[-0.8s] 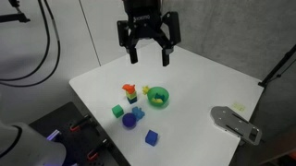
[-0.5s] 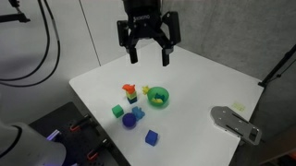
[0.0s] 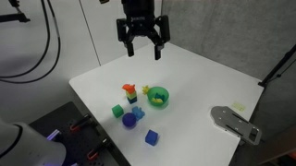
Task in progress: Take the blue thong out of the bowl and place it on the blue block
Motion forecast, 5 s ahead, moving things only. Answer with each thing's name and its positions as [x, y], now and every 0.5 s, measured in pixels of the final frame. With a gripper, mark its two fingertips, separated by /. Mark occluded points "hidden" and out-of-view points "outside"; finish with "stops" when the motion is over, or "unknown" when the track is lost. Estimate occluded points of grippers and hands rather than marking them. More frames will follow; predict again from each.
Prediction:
gripper: [157, 60]/[132, 57] [155, 59]/[136, 55] [160, 70]/[144, 65] [160, 80]/[148, 75] [161, 88]/[150, 82] [162, 88]/[151, 82] [162, 91]/[152, 85] [164, 94]/[153, 90] [165, 96]/[155, 93] [164, 97]/[154, 95] [165, 97]/[158, 96]

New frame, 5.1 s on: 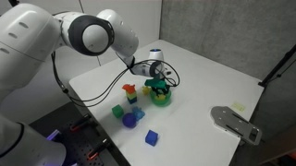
teal blue toy figure: [161, 93] [161, 91] [162, 89] [160, 104] [156, 123] [152, 133] [152, 136] [153, 135] stops
gripper: [165, 97]/[158, 96] [168, 92]/[162, 91] [166, 91]/[159, 89] [165, 104]/[157, 101] [160, 126]/[153, 121] [157, 138]/[150, 132] [157, 139]/[150, 134] [158, 139]/[149, 133] [161, 132]/[148, 124] [162, 116]/[147, 108] [156, 95]/[143, 87]

